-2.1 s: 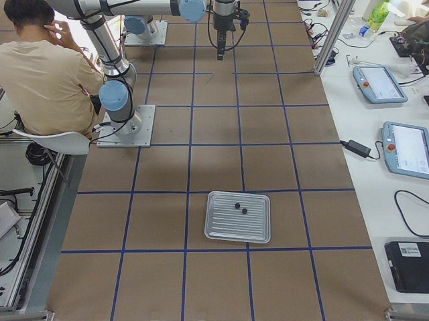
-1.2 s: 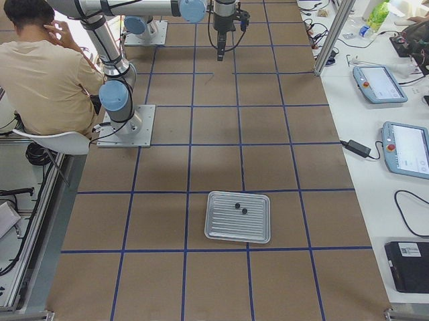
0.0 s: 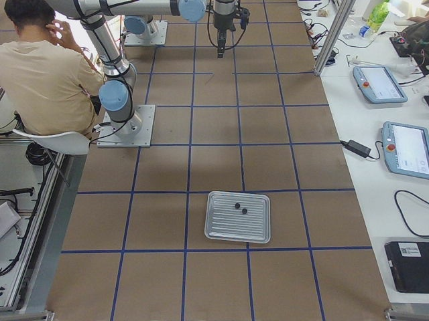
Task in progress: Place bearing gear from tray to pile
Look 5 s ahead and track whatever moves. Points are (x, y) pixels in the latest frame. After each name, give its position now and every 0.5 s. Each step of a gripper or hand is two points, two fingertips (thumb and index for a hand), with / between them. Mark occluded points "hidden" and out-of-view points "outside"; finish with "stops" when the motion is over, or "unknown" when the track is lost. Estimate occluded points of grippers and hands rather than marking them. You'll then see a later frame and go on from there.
hand on the right: outside outside outside outside outside outside (75, 49)/(81, 48) (73, 46)/(79, 45) (71, 43)/(78, 42) stops
robot's right gripper: (221, 43)/(220, 57) (221, 44)/(220, 58) (222, 47)/(221, 60) (231, 71)/(225, 84) (239, 103)/(229, 117) (242, 144)/(229, 159) (244, 171)/(232, 186) (248, 189)/(236, 204) (251, 198)/(239, 213) (249, 201)/(239, 214) (247, 203)/(239, 214)

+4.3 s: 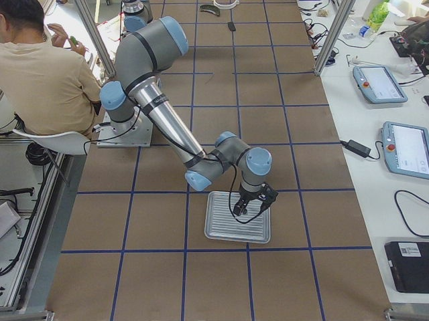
robot's right gripper: (250, 200)/(239, 214) (248, 202)/(239, 214) (247, 204)/(239, 214) (248, 205)/(240, 216) (247, 207)/(240, 216) (246, 210)/(243, 214) (250, 203)/(247, 207) (260, 169)/(258, 174) (265, 133)/(264, 137) (258, 97)/(258, 100) (245, 71)/(244, 74)

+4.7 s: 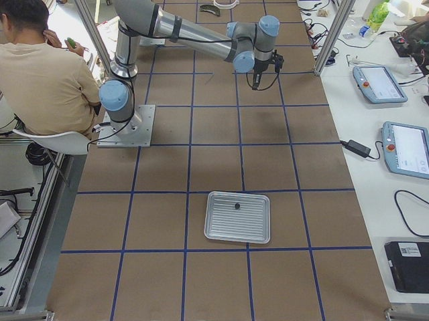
robot's left gripper: outside outside outside outside outside outside/(224, 2) (224, 20)/(226, 28) (221, 47)/(221, 56) (219, 60)/(219, 69) (220, 64)/(219, 74) (220, 67)/(220, 73)
robot's right gripper: (254, 86)/(254, 89) (240, 69)/(239, 72) (227, 63)/(226, 66) (221, 66)/(221, 69) (220, 66)/(219, 70) (228, 61)/(226, 71) (240, 73)/(237, 86) (247, 97)/(245, 112) (241, 128)/(240, 144) (234, 146)/(232, 163) (236, 167)/(235, 186)

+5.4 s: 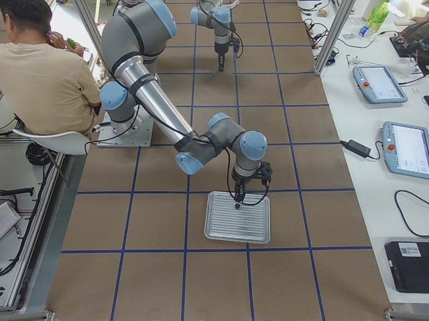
small black bearing gear: (221, 70) (220, 52) (219, 34) hidden hidden hidden hidden hidden hidden hidden hidden
hand on the left: (50, 39)/(48, 33) (50, 39)/(47, 34) (50, 40)/(47, 34) (49, 40)/(47, 34) (49, 39)/(46, 32) (50, 39)/(47, 33) (51, 40)/(48, 35) (51, 41)/(48, 35) (51, 41)/(48, 35) (52, 42)/(49, 37) (55, 45)/(52, 40)
robot's left gripper: (221, 68)/(221, 70) (224, 52)/(224, 55) (223, 31)/(223, 33) (216, 19)/(216, 21) (217, 17)/(217, 19) (216, 17)/(216, 19) (216, 16)/(216, 20) (218, 9)/(219, 18) outside/(227, 7) outside outside
robot's right gripper: (237, 179)/(237, 199) (240, 190)/(243, 210) (239, 196)/(242, 211) (237, 201)/(239, 211) (237, 203)/(238, 209) (239, 201)/(239, 206) (247, 177)/(248, 183) (249, 133)/(250, 138) (242, 101)/(243, 105) (235, 75)/(235, 79) (227, 61)/(227, 64)

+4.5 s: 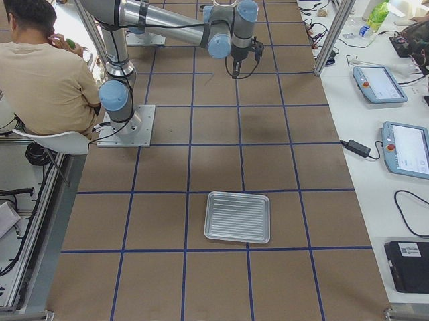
hand on the left: (52, 42)/(49, 37) (55, 45)/(53, 40) (59, 48)/(56, 44) (62, 49)/(59, 46) outside outside outside outside outside outside outside
robot's left gripper: outside outside outside outside outside (227, 12)/(228, 20) (222, 38)/(222, 47) (220, 52)/(220, 62) (221, 57)/(221, 66) (221, 61)/(222, 65) (224, 59)/(224, 61)
robot's right gripper: (234, 74)/(234, 77) (227, 60)/(226, 63) (222, 59)/(222, 62) (220, 61)/(219, 64) (225, 52)/(223, 63) (233, 55)/(232, 67) (236, 63)/(237, 76) (224, 59)/(225, 73) (221, 59)/(222, 72) stops

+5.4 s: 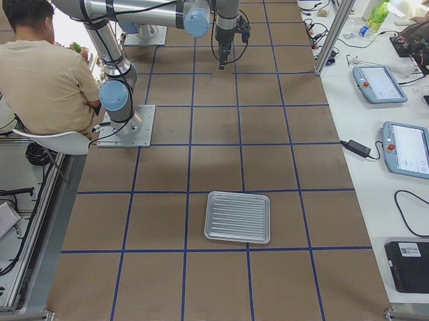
robot's left gripper: (227, 52)/(228, 54) (232, 37)/(232, 39) (233, 25)/(233, 26) (222, 22)/(222, 23) (219, 19)/(219, 21) (218, 19)/(217, 22) (221, 12)/(220, 20) (228, 2)/(227, 10) outside/(231, 0) outside outside

